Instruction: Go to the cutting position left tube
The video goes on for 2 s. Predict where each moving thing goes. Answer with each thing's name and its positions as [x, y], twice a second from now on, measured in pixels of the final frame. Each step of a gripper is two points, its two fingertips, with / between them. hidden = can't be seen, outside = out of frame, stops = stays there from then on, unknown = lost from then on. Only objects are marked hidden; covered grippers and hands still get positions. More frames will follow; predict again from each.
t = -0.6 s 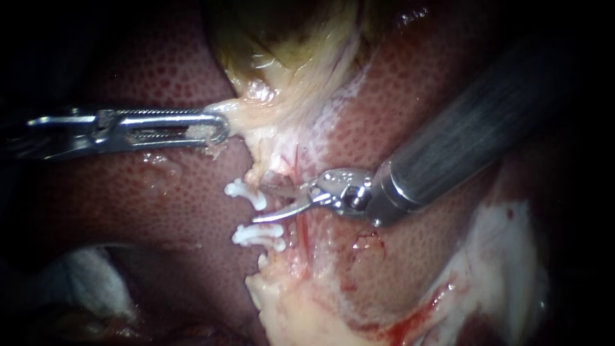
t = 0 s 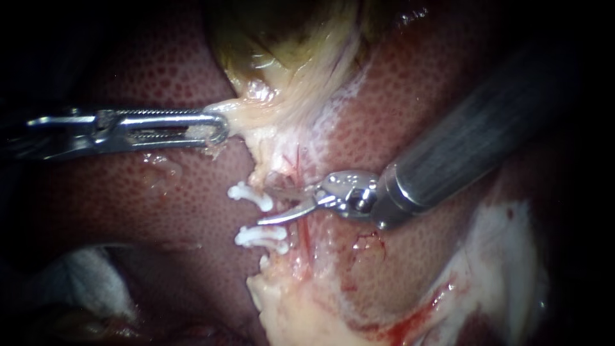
right gripper: [265, 189]/[258, 223] [269, 199]/[262, 232] [273, 209]/[266, 240] [243, 211]/[244, 248] [226, 211]/[225, 248]

